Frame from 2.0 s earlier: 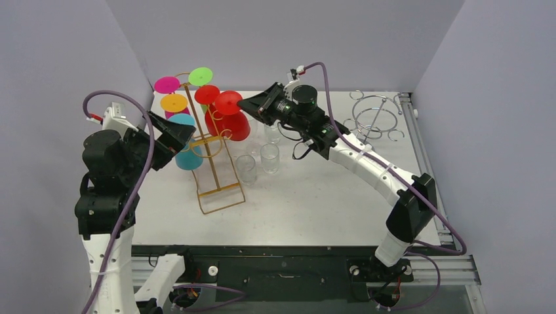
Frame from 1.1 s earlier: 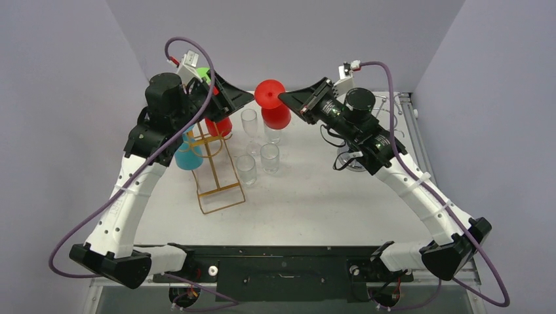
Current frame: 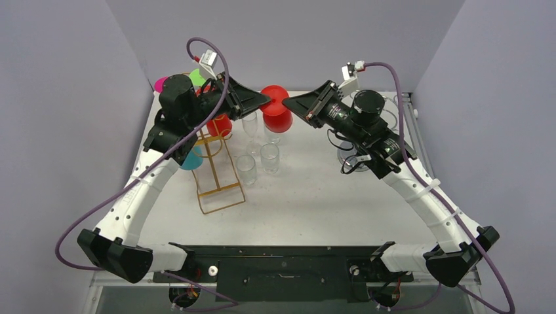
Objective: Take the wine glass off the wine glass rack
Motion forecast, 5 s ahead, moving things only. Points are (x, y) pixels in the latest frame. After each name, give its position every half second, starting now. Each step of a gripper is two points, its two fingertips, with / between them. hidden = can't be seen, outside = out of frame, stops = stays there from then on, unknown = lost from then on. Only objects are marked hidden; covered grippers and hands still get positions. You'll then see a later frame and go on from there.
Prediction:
red wine glass: (277, 110) (278, 101) (276, 89) (278, 85) (285, 88) (300, 99) (314, 116) (305, 141) (298, 137) (299, 141) (297, 143)
robot's left gripper: (269, 99)/(270, 98) (271, 89)/(271, 89) (253, 69)/(253, 69) (250, 66)/(250, 66) (244, 65)/(244, 65) (249, 93)/(244, 74) (213, 112)/(229, 101) (190, 123)/(213, 115) (180, 123)/(206, 115) stops
robot's right gripper: (284, 101)/(284, 101) (297, 88)/(303, 95) (309, 97)/(313, 101) (296, 96)/(294, 97) (296, 91)/(295, 91) (306, 85)/(306, 85) (308, 112)/(308, 112) (296, 141)/(296, 141) (290, 132)/(290, 132) (289, 138)/(289, 138) (287, 140)/(289, 140)

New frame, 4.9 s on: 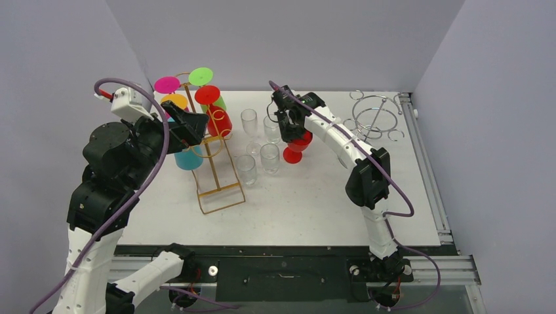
blue wine glass: (187, 146) (187, 146) (187, 146) (187, 146) (187, 146) (187, 146) (183, 145) (182, 143) (181, 140) (178, 140) (174, 140)
robot's left gripper: (182, 122)/(208, 114) (180, 121)/(207, 112) (161, 122)/(187, 107) (157, 138)/(168, 120) (171, 128)/(172, 120) (171, 127)/(172, 123) (169, 125)/(169, 123) (170, 125)/(170, 125) (169, 125)/(169, 125) (166, 126)/(166, 126) (159, 126)/(159, 126)
robot's right gripper: (287, 140)/(288, 140) (282, 136)/(291, 135) (282, 128)/(295, 127) (281, 118)/(300, 117) stops

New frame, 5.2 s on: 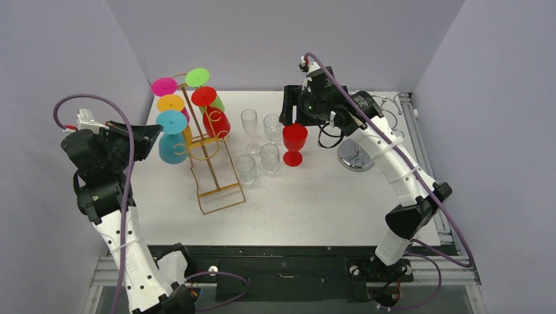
blue wine glass: (172, 139) (172, 139) (172, 142) (168, 145) (154, 131) (132, 89) (177, 54) (271, 37) (307, 48) (316, 57) (331, 72)
robot's left gripper: (159, 126)/(159, 126) (161, 128)/(161, 128) (160, 133)/(160, 133) (157, 133)/(157, 133) (150, 127)/(150, 127) (114, 80)/(114, 80) (182, 29)/(182, 29) (249, 22)/(249, 22) (271, 32)/(271, 32) (273, 39)/(273, 39) (275, 70)/(265, 50)
robot's right gripper: (282, 119)/(300, 119) (283, 125)/(301, 125) (285, 125)/(303, 125) (286, 125)/(303, 125) (286, 123)/(303, 123) (285, 119)/(303, 119) (318, 88)/(335, 94) (330, 72)/(338, 82) (333, 59)/(331, 64) (332, 62)/(328, 62) (340, 70)/(340, 70)

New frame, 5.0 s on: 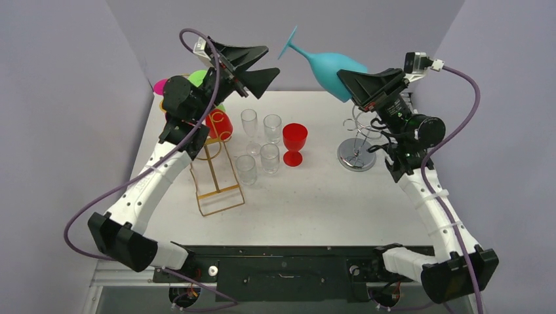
blue wine glass: (331, 70) (337, 92) (327, 135) (314, 154) (306, 163) (303, 168) stops
robot's left gripper: (277, 67)/(267, 48) (244, 93)/(252, 80) (188, 112)/(212, 103) (171, 117)/(199, 107) (163, 116)/(192, 106) (163, 116)/(191, 106) (163, 116)/(192, 104) (140, 103)/(168, 86) (139, 108)/(148, 91) (157, 107)/(159, 99) (160, 108)/(161, 103)
robot's right gripper: (339, 70)/(339, 70) (335, 87)/(335, 87) (312, 136)/(312, 136) (296, 155)/(296, 155) (294, 163)/(294, 163) (292, 168)/(293, 168) (290, 166)/(296, 164) (290, 155)/(306, 151) (298, 132)/(318, 131) (298, 127)/(316, 128) (299, 127)/(317, 128)

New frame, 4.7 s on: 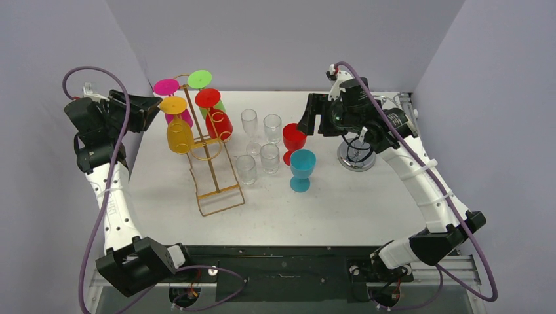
orange wine glass: (178, 128) (178, 128) (178, 127) (176, 126) (175, 120) (170, 120) (166, 121) (165, 121) (160, 119) (148, 113) (150, 72)
robot's left gripper: (158, 106)/(159, 99) (161, 108)/(161, 104) (163, 108)/(163, 107) (163, 107)/(163, 107) (160, 101)/(160, 101) (157, 102)/(157, 102) (149, 103)/(149, 103) (148, 103)/(148, 103) (147, 103)/(147, 103) (143, 102)/(143, 102) (122, 57)/(122, 57)

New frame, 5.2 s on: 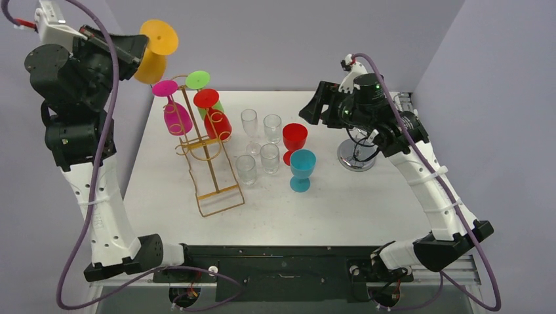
blue wine glass: (301, 169) (301, 169) (301, 169) (301, 169) (301, 169) (301, 169) (300, 170) (291, 172) (286, 170) (293, 166) (296, 165)
orange wine glass: (154, 52) (214, 46) (270, 47) (303, 50) (309, 58) (330, 70) (328, 103) (301, 149) (297, 160) (311, 155) (319, 153)
robot's left gripper: (144, 36)/(144, 36) (236, 22)/(236, 22) (260, 27)/(260, 27) (264, 27)/(264, 27) (267, 31)/(267, 31) (279, 65)/(264, 43) (240, 82)/(253, 69) (194, 77)/(216, 67) (188, 78)/(212, 68) (191, 78)/(215, 68) (193, 78)/(216, 68)
robot's right gripper: (302, 112)/(318, 115) (329, 77)/(342, 85) (325, 73)/(329, 80) (327, 66)/(325, 69) (322, 71)/(321, 71) (337, 76)/(337, 76) (318, 113)/(318, 113) (286, 157)/(286, 157) (284, 162)/(284, 162) (302, 156)/(302, 156) (306, 155)/(306, 155)

